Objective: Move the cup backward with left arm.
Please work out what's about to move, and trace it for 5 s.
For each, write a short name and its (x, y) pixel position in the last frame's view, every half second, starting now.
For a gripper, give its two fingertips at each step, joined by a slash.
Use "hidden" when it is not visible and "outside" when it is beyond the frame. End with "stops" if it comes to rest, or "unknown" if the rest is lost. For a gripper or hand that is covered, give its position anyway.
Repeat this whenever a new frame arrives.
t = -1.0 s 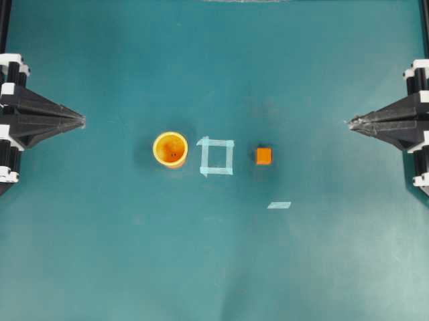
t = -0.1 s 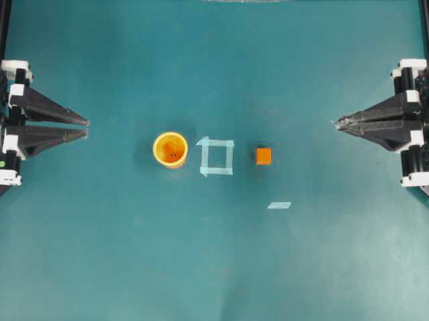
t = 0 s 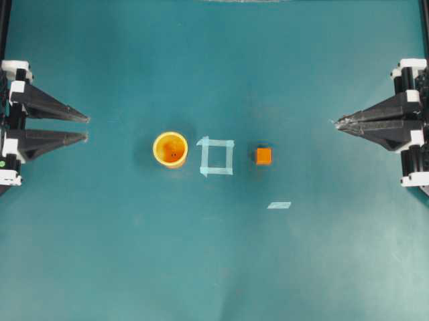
orange cup: (170, 150) (170, 150) (170, 150) (170, 150) (170, 150) (170, 150) (173, 150) (177, 150) (180, 149) (180, 133) (178, 95)
robot's left gripper: (88, 113)/(85, 138) (107, 116)/(104, 154) (132, 122)/(130, 166) (141, 130)/(141, 171) (151, 128)/(152, 167) (167, 131)/(168, 170) (178, 134)/(179, 173) (187, 135)/(188, 172) (188, 135)/(189, 169) (188, 118)/(191, 151) (184, 80)/(192, 112)

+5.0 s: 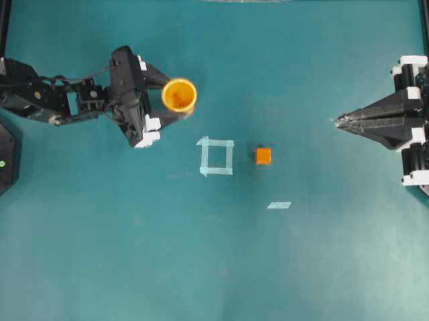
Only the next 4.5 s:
orange cup: (179, 97) (172, 68) (173, 39) (170, 23) (170, 23) (170, 23) (169, 23) (169, 22) (168, 20) (167, 17)
robot's left gripper: (185, 82)/(192, 114) (174, 51)/(187, 80) (174, 23)/(189, 49) (171, 7)/(188, 32) (171, 7)/(188, 32) (170, 7)/(188, 32) (170, 6)/(187, 31) (170, 6)/(187, 31) (169, 2)/(187, 28) outside/(186, 24)

